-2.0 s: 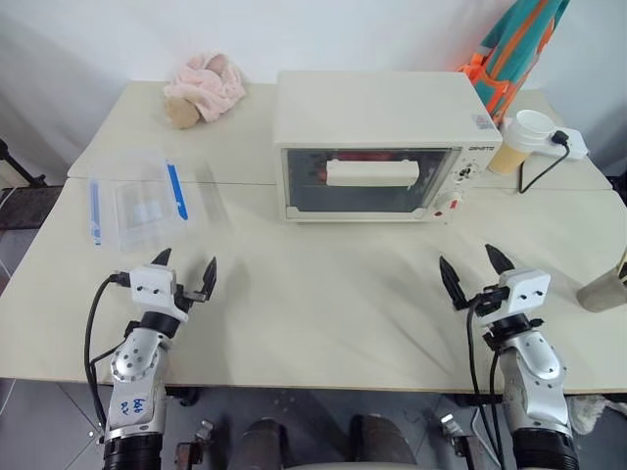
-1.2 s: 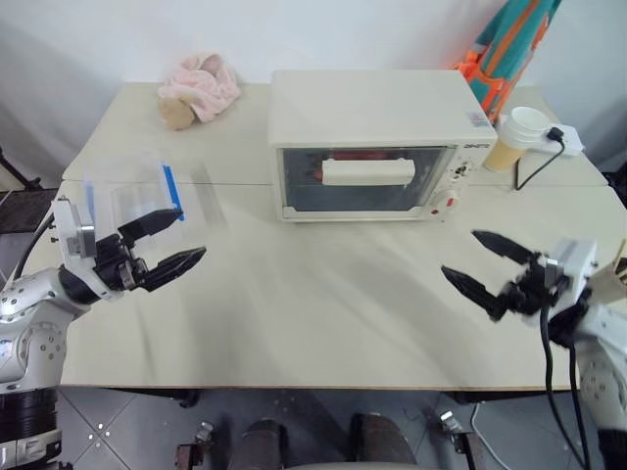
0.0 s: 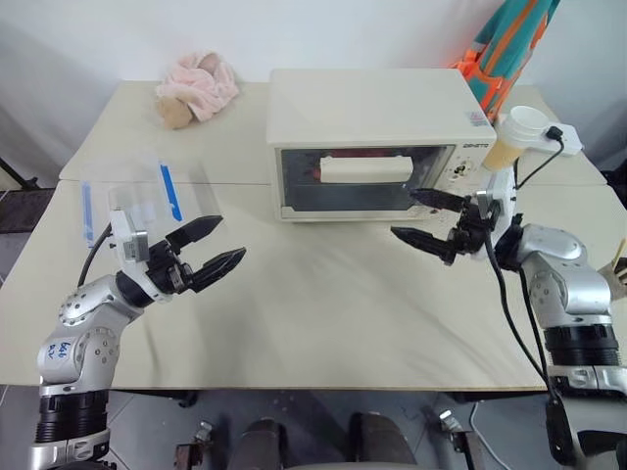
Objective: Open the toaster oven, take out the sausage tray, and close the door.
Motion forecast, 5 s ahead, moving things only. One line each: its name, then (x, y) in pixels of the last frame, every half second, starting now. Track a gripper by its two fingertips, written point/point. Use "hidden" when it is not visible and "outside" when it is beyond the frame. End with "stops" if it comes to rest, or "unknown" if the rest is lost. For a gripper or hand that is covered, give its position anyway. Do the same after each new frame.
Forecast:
glass toaster oven door: (359, 183) (364, 185) (371, 213) (369, 213) (376, 225) (362, 248) (357, 250) (352, 253) stops
metal tray with sausages: (350, 164) (356, 164) (358, 164) (355, 163) (366, 164) (359, 164) (353, 163) (348, 162) stops
left gripper: (223, 216)/(246, 249) (223, 216)/(247, 248) (226, 208)/(244, 233) (290, 184)/(293, 189) (312, 201)/(313, 205) (321, 234)/(324, 238) (288, 240)/(294, 250) (255, 245)/(265, 262) (233, 238)/(255, 270) (231, 231)/(256, 263) (233, 229)/(260, 261)
right gripper: (409, 193)/(390, 228) (404, 179)/(379, 218) (404, 231)/(383, 280) (402, 231)/(383, 282) (435, 250)/(413, 293) (491, 247)/(455, 290) (448, 211)/(428, 245) (405, 175)/(402, 199) (376, 161)/(379, 180) (374, 166)/(373, 179) (370, 177)/(370, 182)

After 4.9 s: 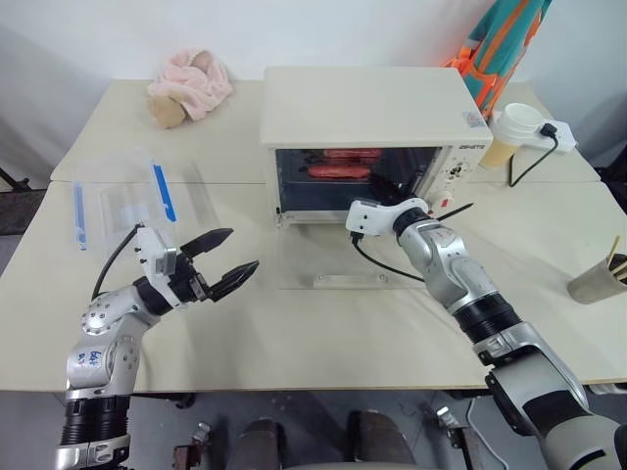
metal tray with sausages: (346, 162) (345, 172) (345, 183) (348, 195) (360, 214) (365, 232) (353, 240) (350, 239) (346, 231) (279, 282) (190, 265)
left gripper: (233, 229)/(260, 261) (234, 227)/(260, 259) (234, 225)/(260, 257) (234, 223)/(261, 256) (233, 229)/(257, 261) (257, 235)/(266, 244) (304, 235)/(299, 243) (303, 239)/(300, 245) (296, 239)/(293, 245) (229, 282)/(226, 288) (154, 286)/(152, 292)
right gripper: (369, 174)/(370, 179) (371, 188)/(371, 193) (372, 202)/(372, 207) (376, 218)/(376, 223) (390, 240)/(390, 245) (397, 256)/(397, 261) (388, 260)/(389, 265) (387, 259)/(386, 269) (390, 257)/(379, 294) (423, 287)/(411, 314) (443, 288)/(442, 292)

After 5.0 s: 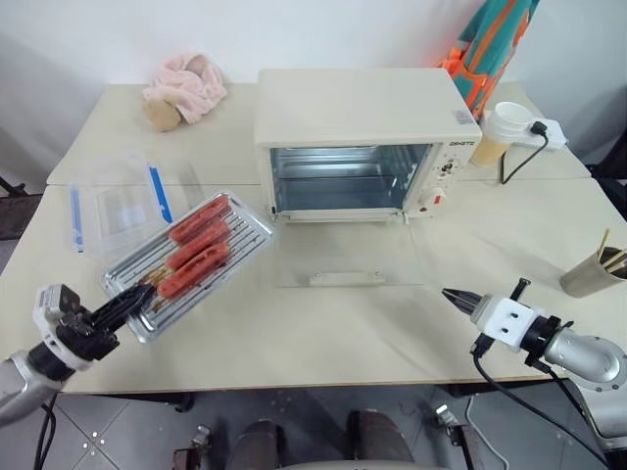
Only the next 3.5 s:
glass toaster oven door: (345, 252) (349, 248) (349, 230) (352, 190) (353, 182) (366, 183) stops
metal tray with sausages: (190, 265) (158, 250) (152, 251) (175, 269) (279, 295) (338, 301) (345, 302) (343, 304)
left gripper: (154, 286)/(152, 292) (135, 279)/(135, 285) (129, 280)/(130, 286) (142, 291)/(142, 297) (233, 299)/(230, 304) (295, 294)/(292, 298) (259, 293)/(262, 312) (202, 295)/(213, 333)
right gripper: (443, 288)/(442, 292) (426, 275)/(425, 278) (422, 243)/(420, 246) (425, 205)/(422, 208) (436, 273)/(435, 276) (443, 345)/(442, 348) (450, 340)/(448, 349) (459, 316)/(454, 334)

